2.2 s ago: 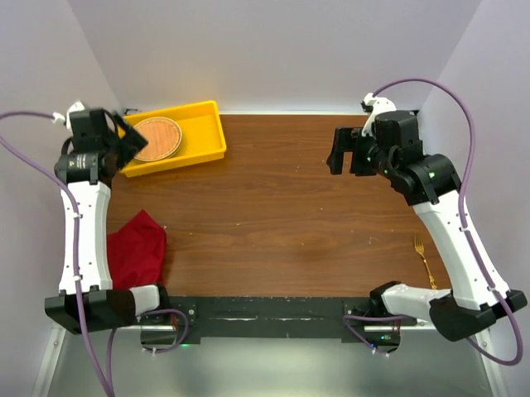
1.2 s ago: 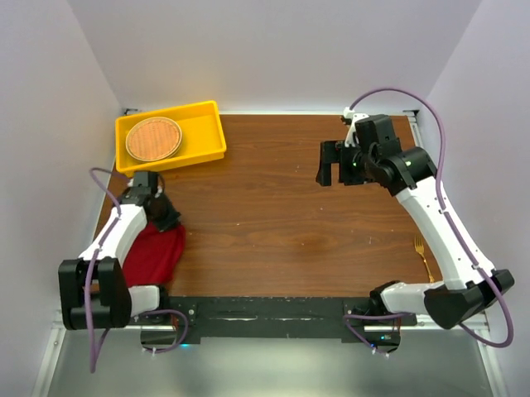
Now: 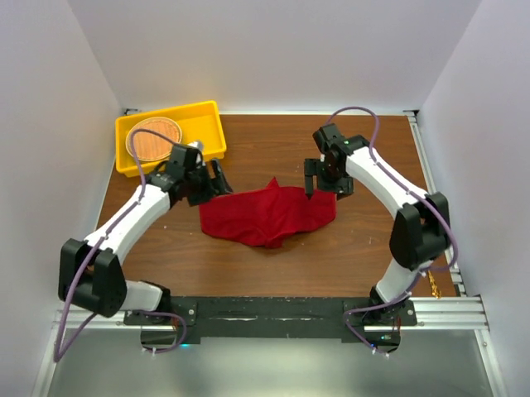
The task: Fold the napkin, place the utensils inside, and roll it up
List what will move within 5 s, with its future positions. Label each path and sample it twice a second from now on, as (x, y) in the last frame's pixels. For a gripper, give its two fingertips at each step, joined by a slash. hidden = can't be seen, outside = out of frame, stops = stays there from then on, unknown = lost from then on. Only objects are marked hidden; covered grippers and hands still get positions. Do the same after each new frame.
red cloth napkin: (267, 214) (267, 214) (267, 214) (269, 211) (270, 184) (272, 155) (274, 190) (267, 221) (268, 226) (266, 222) (266, 222)
robot's left gripper: (212, 200)/(232, 192) (195, 216)/(216, 211) (196, 212)/(210, 209) (208, 204)/(208, 204) (205, 149)/(205, 149) (181, 113)/(181, 113) (167, 129)/(167, 129) (207, 153)/(207, 153) (212, 163)/(212, 163) (205, 162)/(205, 162) (185, 168)/(199, 164)
robot's right gripper: (310, 198)/(337, 198) (329, 193)/(350, 194) (324, 196)/(340, 197) (327, 195)/(328, 196) (338, 154)/(338, 154) (366, 148)/(366, 148) (395, 149)/(395, 149) (348, 169)/(348, 169) (339, 171)/(339, 171) (325, 155)/(330, 156) (332, 188)/(353, 190)

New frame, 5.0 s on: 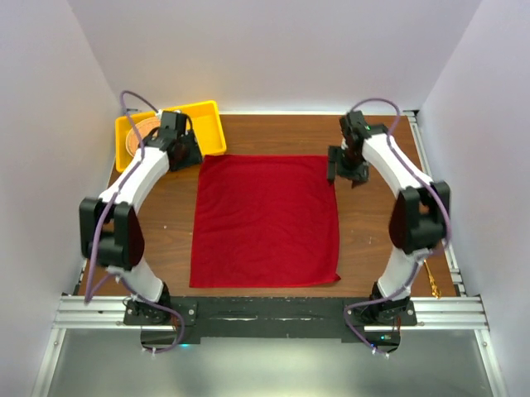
red cloth napkin: (266, 222) (266, 222) (266, 225) (267, 227) (269, 227) (270, 227) (272, 226) (273, 225) (277, 223) (279, 218) (279, 218)
robot's left gripper: (185, 166)/(199, 162) (218, 227)/(227, 225) (217, 246)/(226, 242) (215, 245)/(224, 241) (213, 242)/(224, 239) (225, 235)/(235, 231) (218, 217)/(231, 213) (215, 218)/(221, 215) (221, 216)/(227, 213) (197, 181)/(209, 175) (149, 167)/(162, 154)
robot's right gripper: (331, 185)/(352, 187) (338, 237)/(358, 241) (328, 247)/(338, 250) (318, 229)/(333, 232) (320, 233)/(335, 236) (328, 228)/(343, 231) (331, 206)/(349, 208) (317, 217)/(328, 218) (325, 210)/(336, 211) (282, 213)/(300, 206) (233, 287)/(239, 277)

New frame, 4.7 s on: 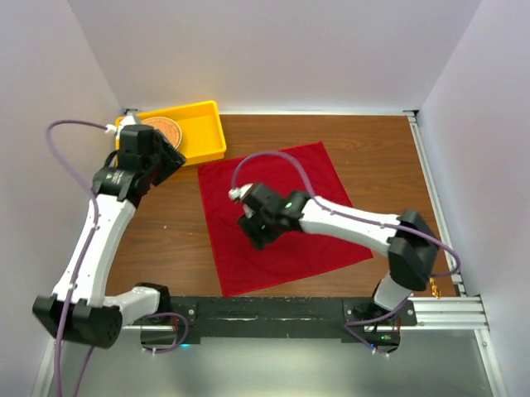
red cloth napkin: (279, 218) (279, 218) (279, 218) (278, 220) (277, 221) (269, 228) (269, 225) (278, 214) (282, 207) (283, 204) (284, 202)
robot's left gripper: (170, 169)/(184, 158) (147, 171)/(159, 158) (148, 171)/(160, 159) (149, 172)/(161, 159) (149, 172)/(162, 159) (153, 173)/(165, 161) (156, 171)/(169, 160) (178, 169)/(192, 160) (190, 172)/(203, 164) (192, 167)/(205, 160) (193, 165)/(205, 158)
robot's right gripper: (255, 246)/(267, 236) (226, 295)/(231, 285) (222, 297)/(228, 285) (223, 297)/(227, 288) (224, 292)/(224, 292) (214, 288)/(214, 288) (232, 260)/(232, 260) (273, 191)/(273, 191) (287, 164)/(287, 164) (298, 157)/(298, 157) (302, 155)/(302, 155)

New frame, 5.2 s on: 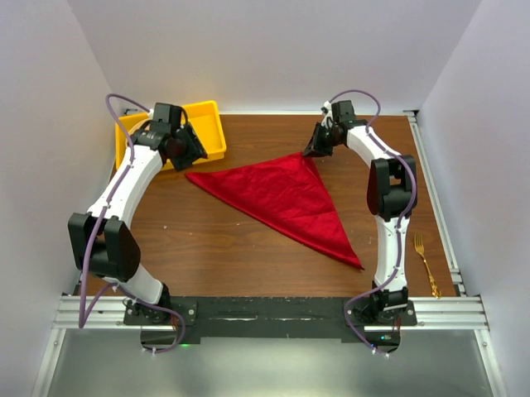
robot's left gripper: (193, 164)/(206, 157) (196, 166)/(208, 159) (204, 171)/(216, 165) (216, 169)/(225, 164) (217, 169)/(226, 166) (217, 170)/(225, 167) (211, 170)/(216, 168) (204, 177)/(204, 176) (199, 176)/(199, 176) (204, 164)/(207, 163) (247, 189)/(249, 188)
robot's right gripper: (304, 155)/(304, 155) (306, 159)/(306, 159) (305, 152)/(309, 154) (322, 174)/(339, 178) (347, 243)/(352, 245) (346, 254)/(351, 257) (347, 254)/(353, 257) (349, 259)/(354, 262) (349, 266)/(354, 269) (336, 240)/(343, 243) (346, 269)/(348, 270)

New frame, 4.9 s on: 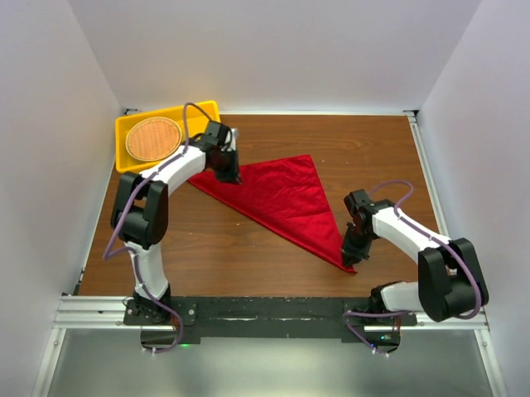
gold fork: hidden hidden (426, 264) (426, 264) (426, 264) (426, 264) (426, 264) (426, 264) (426, 264) (418, 251) (382, 209)
robot's left gripper: (239, 183)/(241, 183) (256, 199)/(257, 199) (256, 206)/(256, 206) (249, 211)/(249, 211) (232, 202)/(232, 202) (220, 196)/(220, 196) (233, 187)/(236, 187) (252, 207)/(256, 208) (254, 205)/(258, 205) (256, 204)/(259, 204) (249, 205)/(253, 205)
robot's right gripper: (343, 264)/(345, 264) (323, 242)/(336, 246) (273, 219)/(275, 220) (273, 231)/(274, 232) (282, 237)/(284, 237) (298, 246)/(301, 247) (361, 200)/(386, 215) (409, 215)/(429, 236) (401, 227)/(424, 245) (385, 214)/(405, 231) (352, 164)/(371, 181)

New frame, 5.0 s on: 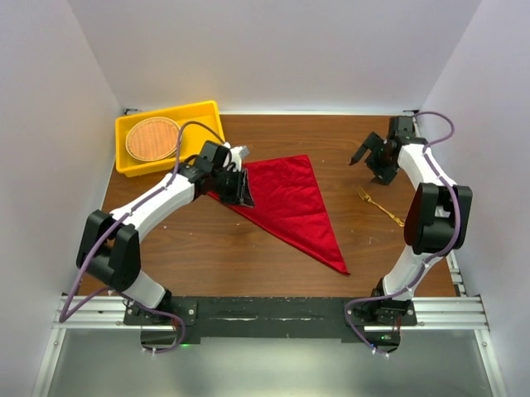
gold fork: (381, 208) (382, 208) (382, 209) (381, 210) (355, 196) (290, 177) (262, 205) (258, 212) (256, 211) (257, 214) (258, 215)
robot's left gripper: (249, 205)/(253, 205) (250, 205)/(257, 205) (250, 202)/(259, 203) (248, 205)/(257, 207) (225, 201)/(235, 200) (205, 207)/(217, 204) (198, 201)/(211, 196) (198, 198)/(211, 192) stops
robot's right gripper: (352, 164)/(372, 181) (365, 190)/(390, 194) (368, 199)/(386, 198) (373, 210)/(381, 208) (370, 191)/(370, 191) (284, 178)/(284, 178) (262, 203)/(262, 203) (256, 211)/(256, 211) (254, 210)/(254, 210) (255, 214)/(255, 214) (255, 215)/(255, 215)

